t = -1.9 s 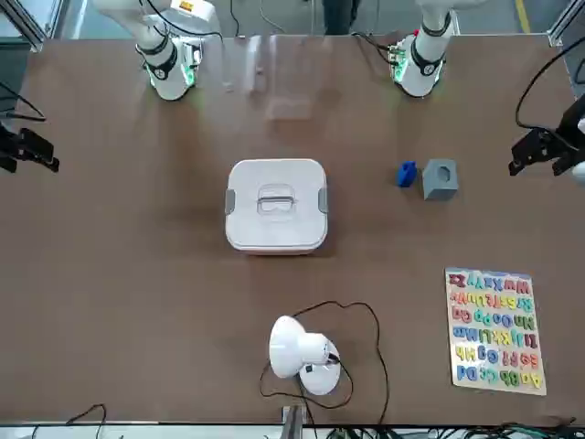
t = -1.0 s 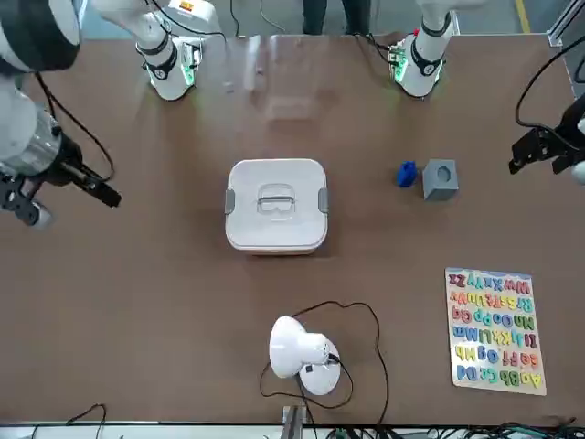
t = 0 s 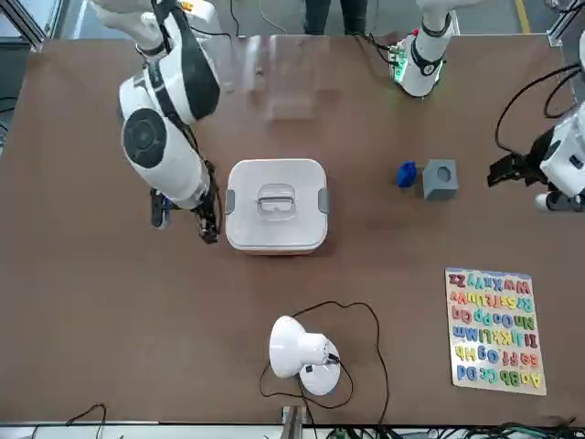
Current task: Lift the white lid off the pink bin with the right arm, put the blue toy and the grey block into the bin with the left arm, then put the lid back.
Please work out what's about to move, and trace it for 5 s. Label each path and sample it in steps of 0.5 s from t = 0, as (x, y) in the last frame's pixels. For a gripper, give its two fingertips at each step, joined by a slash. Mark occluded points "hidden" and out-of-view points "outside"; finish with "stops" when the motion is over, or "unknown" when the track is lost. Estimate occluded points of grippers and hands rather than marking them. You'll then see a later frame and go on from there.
white lid: (276, 204) (276, 204) (276, 204) (276, 204) (276, 204) (276, 204) (274, 202) (270, 198) (227, 199) (169, 210) (156, 214)
blue toy: (407, 174) (407, 174) (407, 174) (407, 174) (407, 174) (407, 174) (412, 177) (420, 183) (403, 190) (345, 189) (305, 209)
left gripper: (207, 242)/(217, 240) (236, 241)/(244, 238) (261, 228)/(264, 220) (273, 222)/(273, 209) (273, 218)/(273, 205) (274, 213)/(274, 202) (271, 208)/(271, 199) (266, 203)/(266, 195) (223, 200)/(223, 192) (166, 209)/(166, 202) (154, 213)/(154, 206)
right gripper: (489, 186)/(489, 176) (436, 176)/(436, 166) (405, 168)/(409, 158) (395, 173)/(409, 171) (397, 173)/(411, 173) (399, 174)/(412, 175) (405, 177)/(417, 179) (413, 183)/(425, 185) (396, 185)/(409, 189) (337, 184)/(350, 189) (298, 204)/(311, 209)

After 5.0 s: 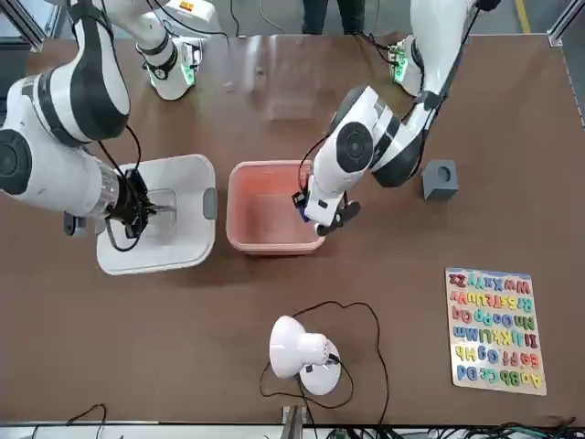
blue toy: (305, 209) (301, 217) (296, 225) stops
grey block: (440, 179) hidden hidden hidden (440, 179) (440, 179) (440, 180) (440, 180) (441, 182) (439, 196) (401, 207)
right gripper: (298, 204)/(311, 209) (323, 218)/(335, 219) (348, 232)/(360, 228) (394, 223)/(405, 216) (428, 196)/(444, 194) (428, 177)/(447, 184) (428, 175)/(446, 183) (428, 174)/(445, 182) (431, 175)/(447, 183) (427, 187)/(444, 196) (388, 198)/(408, 205)

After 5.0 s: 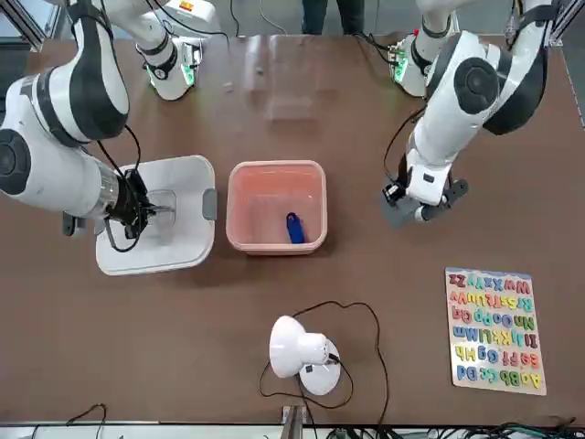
white lid: (155, 215) (155, 216) (154, 216) (159, 214) (194, 213) (229, 211) (250, 207) (267, 206) (274, 206) stops
blue toy: (295, 228) (295, 228) (293, 229) (279, 233) (276, 234) (276, 234) hidden hidden hidden hidden hidden
grey block: (401, 207) (333, 194) (302, 202) (296, 211) (295, 212) (295, 212) (295, 212) hidden hidden hidden hidden
left gripper: (154, 214)/(154, 207) (153, 214)/(153, 207) (153, 214)/(153, 207) (157, 213)/(157, 206) (193, 212)/(193, 204) (226, 212)/(226, 204) (247, 211)/(247, 202) (264, 211)/(264, 203) (270, 213)/(270, 204) stops
right gripper: (388, 198)/(408, 205) (317, 186)/(337, 195) (285, 194)/(306, 202) (316, 224)/(330, 223) (410, 220)/(419, 215) (462, 188)/(464, 179) (497, 144)/(498, 134) (502, 149)/(503, 139) (502, 152)/(501, 142) (498, 154)/(498, 144) (495, 155)/(495, 145)

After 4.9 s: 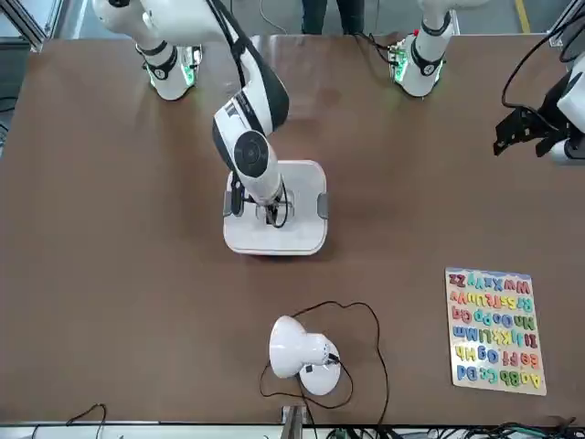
left gripper: (272, 214)/(272, 206) (274, 213)/(274, 205) (275, 214)/(275, 204) (274, 214)/(274, 203) (269, 213)/(270, 203) (264, 213)/(267, 203) (232, 208)/(236, 199) (162, 197)/(166, 188) (92, 186)/(95, 178) (68, 172)/(71, 163) (67, 162)/(70, 153)

